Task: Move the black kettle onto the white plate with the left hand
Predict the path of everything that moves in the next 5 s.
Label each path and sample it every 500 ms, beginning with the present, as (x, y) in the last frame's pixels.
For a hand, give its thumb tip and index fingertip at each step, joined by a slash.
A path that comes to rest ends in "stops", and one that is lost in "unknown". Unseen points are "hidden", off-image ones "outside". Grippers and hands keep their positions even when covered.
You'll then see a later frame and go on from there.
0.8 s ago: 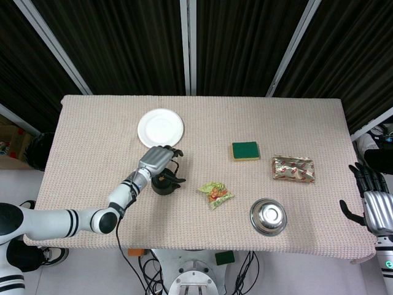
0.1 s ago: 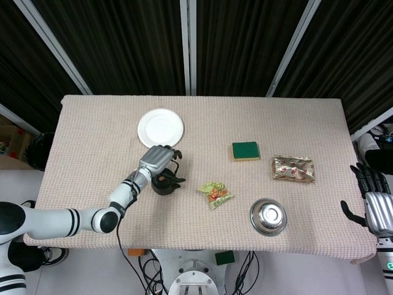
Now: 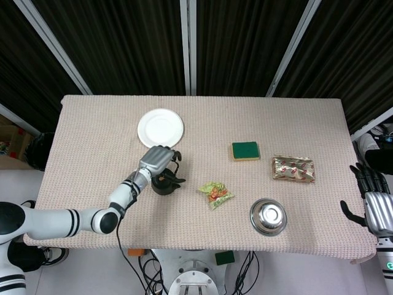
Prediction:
black kettle: (165, 181) (163, 183) (161, 185) (161, 185) (161, 185) (161, 184) (160, 181) (164, 171) (158, 174) (158, 172) (157, 160)
left robot hand: (185, 181)/(180, 160) (184, 182)/(175, 165) (184, 183)/(172, 169) (187, 183)/(171, 174) (185, 183)/(169, 174) (182, 183)/(165, 175) (181, 180)/(163, 171) (182, 178)/(166, 164) (179, 175)/(166, 163) (176, 166)/(165, 162) (171, 163)/(163, 160)

